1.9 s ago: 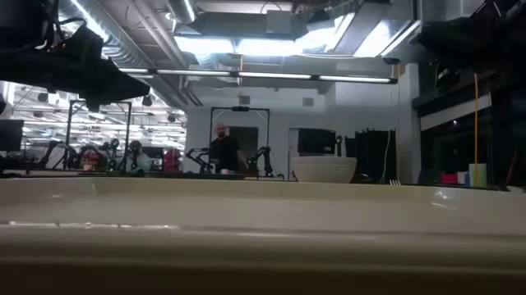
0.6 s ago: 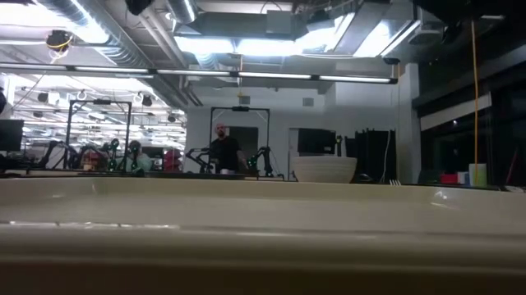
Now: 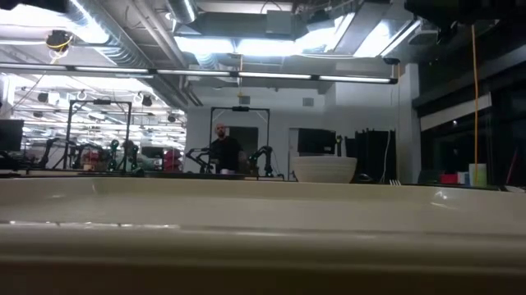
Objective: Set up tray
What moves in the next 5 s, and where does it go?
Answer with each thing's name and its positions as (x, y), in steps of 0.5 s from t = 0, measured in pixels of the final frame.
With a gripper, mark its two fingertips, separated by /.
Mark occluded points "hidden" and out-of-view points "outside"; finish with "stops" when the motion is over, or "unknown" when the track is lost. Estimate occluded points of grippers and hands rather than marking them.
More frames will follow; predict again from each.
white mug: hidden hidden hidden hidden hidden (107, 52) (139, 111) (140, 150) (137, 156) stops
left gripper: outside outside outside outside outside (95, 12)/(105, 8) (136, 82)/(143, 80) (141, 125)/(148, 123) (142, 131)/(154, 129) (166, 110)/(174, 107) (193, 114)/(199, 110)

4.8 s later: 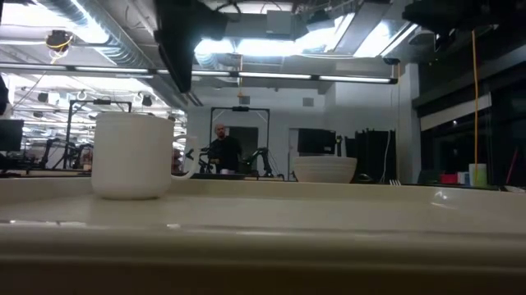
dark blue plate: (210, 177) (210, 177) (210, 177) (210, 177) (211, 170) (215, 152) (219, 134) (212, 99) (206, 63) (198, 42) (184, 81)
left gripper: (182, 93)/(188, 89) (209, 145)/(215, 142) (219, 164)/(224, 160) (226, 174)/(229, 170) (228, 169)/(231, 165) (225, 145)/(228, 140) (223, 120)/(225, 114) outside outside outside outside
right gripper: (402, 16)/(404, 12) (401, 18)/(404, 14) (401, 21)/(404, 17) (401, 25)/(404, 21) (401, 28)/(404, 24) (401, 28)/(404, 24) (401, 28)/(404, 24) (403, 33)/(405, 28) (405, 37)/(407, 33) stops

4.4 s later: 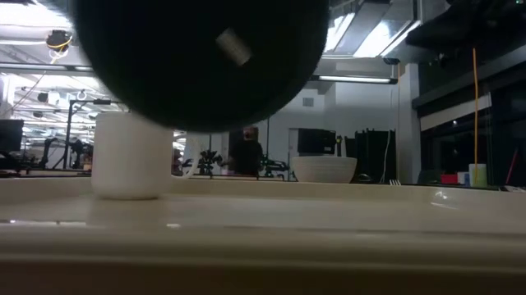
dark blue plate: (201, 34) (187, 73) (174, 111) (160, 150) (159, 164) (159, 177) (158, 191) stops
white ribbed bowl: (325, 171) (325, 171) (325, 171) (325, 171) (325, 171) (325, 171) (325, 171) (327, 171) (329, 171) (332, 164) (343, 130)
right gripper: (406, 41)/(408, 37) (407, 40)/(410, 35) (408, 38)/(411, 34) (409, 37)/(412, 32) (388, 56)/(389, 50) (367, 75)/(366, 67) (346, 94)/(343, 85) (337, 119)/(337, 113) (329, 145)/(330, 141) (325, 156)/(328, 155) (338, 115)/(340, 112)

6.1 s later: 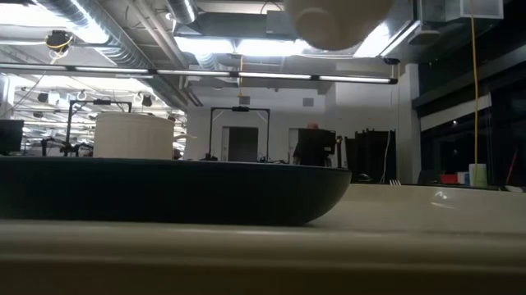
white ribbed bowl: (339, 8) (243, 3) (220, 0) (211, 54) (197, 89) (186, 104) (178, 115) stops
right gripper: outside outside outside (220, 8)/(225, 8) (213, 33)/(219, 32) (211, 52)/(219, 54) (215, 56)/(225, 62) outside outside (360, 103)/(355, 99) (381, 150)/(373, 148)

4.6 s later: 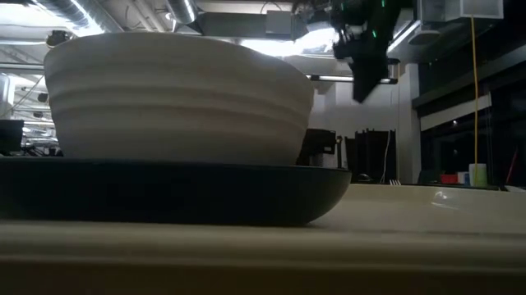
teal cloth napkin: hidden hidden hidden hidden hidden hidden (363, 176) (348, 142) (344, 102) (348, 59) (348, 86)
right gripper: (360, 103)/(355, 99) (386, 162)/(377, 160) (390, 180)/(369, 176) (388, 187)/(364, 184) (383, 186)/(365, 183) (376, 181)/(366, 179) (369, 165)/(365, 164) (356, 107)/(352, 105) outside outside (335, 25)/(330, 19)

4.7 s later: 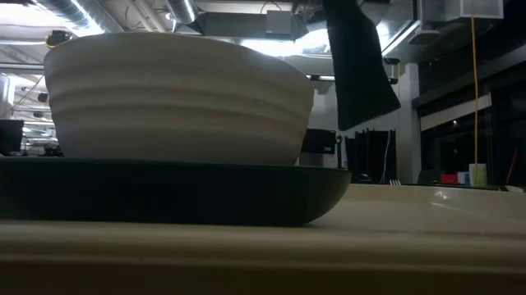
teal cloth napkin: (361, 64) (339, 100) (364, 122) (399, 151) (434, 185) (439, 203) (438, 207) stops
right gripper: outside (335, 25)/(330, 19) (373, 48)/(368, 43) (422, 76)/(416, 72) (470, 125)/(460, 120) (485, 168)/(472, 162) outside outside outside outside outside

